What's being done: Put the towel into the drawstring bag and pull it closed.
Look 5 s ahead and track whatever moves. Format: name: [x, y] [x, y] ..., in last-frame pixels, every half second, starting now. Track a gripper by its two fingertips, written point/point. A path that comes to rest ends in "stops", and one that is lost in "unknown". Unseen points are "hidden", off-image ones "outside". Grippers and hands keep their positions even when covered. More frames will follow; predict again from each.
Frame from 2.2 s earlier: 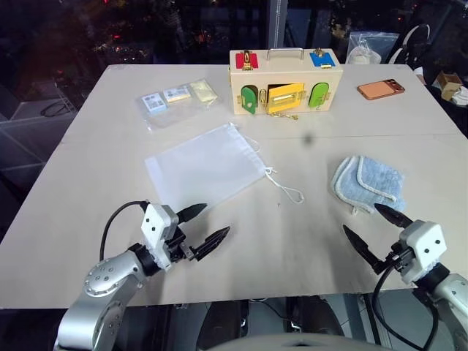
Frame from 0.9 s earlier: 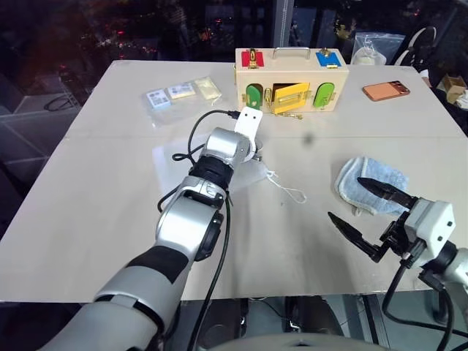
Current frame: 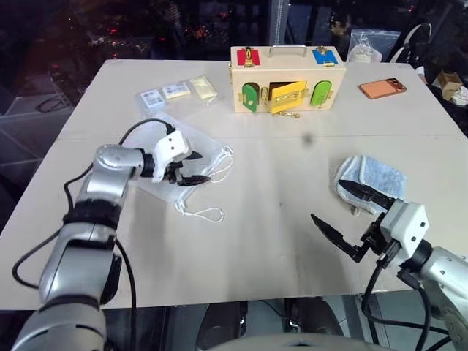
white mesh drawstring bag: [167, 156] [165, 156] [164, 155] [159, 152] [153, 147] [156, 141] [178, 136] [208, 145] [217, 147] [224, 153] [230, 160]
light blue towel: [369, 184] [369, 184] [369, 184] [369, 184] [369, 184] [369, 184] [369, 184] [368, 184] [355, 187] [305, 184] [247, 180]
left gripper: [203, 156]/[211, 178] [196, 155]/[206, 176] [188, 155]/[199, 176] [181, 154]/[192, 171] [175, 150]/[183, 161] [177, 147]/[181, 151] [195, 148]/[195, 150] [228, 155]/[228, 157] [235, 157]/[236, 159] [236, 166]/[237, 169] [236, 178]/[237, 180]
right gripper: [311, 214]/[339, 181] [307, 215]/[333, 180] [305, 215]/[329, 180] [304, 216]/[328, 180] [305, 215]/[329, 181] [309, 214]/[334, 183] [318, 211]/[344, 186] [369, 180]/[382, 173] [359, 184]/[361, 181] [308, 183]/[309, 180] [249, 180]/[251, 177]

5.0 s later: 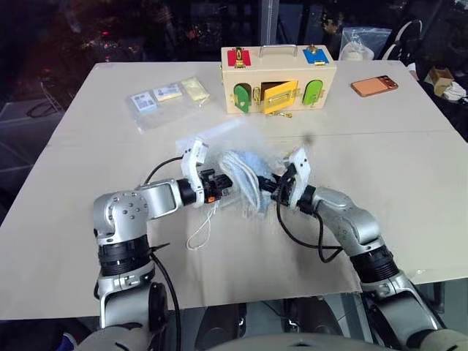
white mesh drawstring bag: [230, 160] [209, 160] [197, 162] [200, 178] [202, 193] [198, 197] [190, 191] [186, 188] [182, 186] [183, 181] [196, 165]
light blue towel: [247, 180] [242, 171] [232, 156] [228, 174] [223, 192] [220, 197] [214, 191] [210, 189] [207, 188] [206, 183] [213, 169]
left gripper: [236, 178]/[237, 180] [242, 181]/[242, 183] [249, 184]/[250, 186] [246, 182]/[246, 184] [242, 179]/[242, 182] [231, 175]/[231, 177] [215, 168]/[215, 170] [210, 168]/[210, 170] [206, 169]/[206, 172] [203, 162]/[203, 164] [207, 148]/[210, 154]
right gripper: [249, 180]/[251, 177] [244, 171]/[246, 169] [234, 165]/[235, 162] [236, 177]/[240, 171] [238, 190]/[245, 181] [244, 187]/[257, 174] [254, 170]/[267, 155] [252, 164]/[265, 151] [245, 164]/[257, 150] [253, 156]/[260, 149] [277, 134]/[281, 132]

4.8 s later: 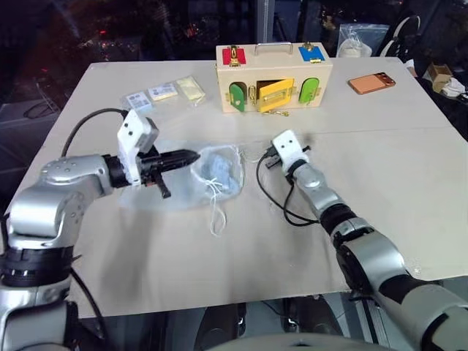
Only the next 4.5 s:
white mesh drawstring bag: [184, 176] [214, 149] [219, 148] [218, 149] [205, 104] [238, 55] [275, 100] [290, 105] [284, 139] [281, 153]
light blue towel: [205, 178] [225, 155] [230, 155] [229, 156] [207, 105] [244, 82] [275, 110] [290, 111] [281, 142] [278, 154]
left gripper: [200, 154]/[200, 156] [218, 138]/[225, 149] [198, 181]/[212, 201] [225, 189]/[227, 191] [116, 85]/[119, 86] [82, 15]/[86, 16] [99, 66]/[102, 67] [128, 71]/[133, 74] [186, 137]/[196, 147] [192, 172]/[210, 191]
right gripper: [268, 149]/[272, 148] [291, 110]/[294, 109] [291, 116]/[294, 115] [292, 116]/[295, 115] [352, 26]/[356, 25] outside outside outside [332, 190]/[347, 175] [340, 211]/[361, 189]

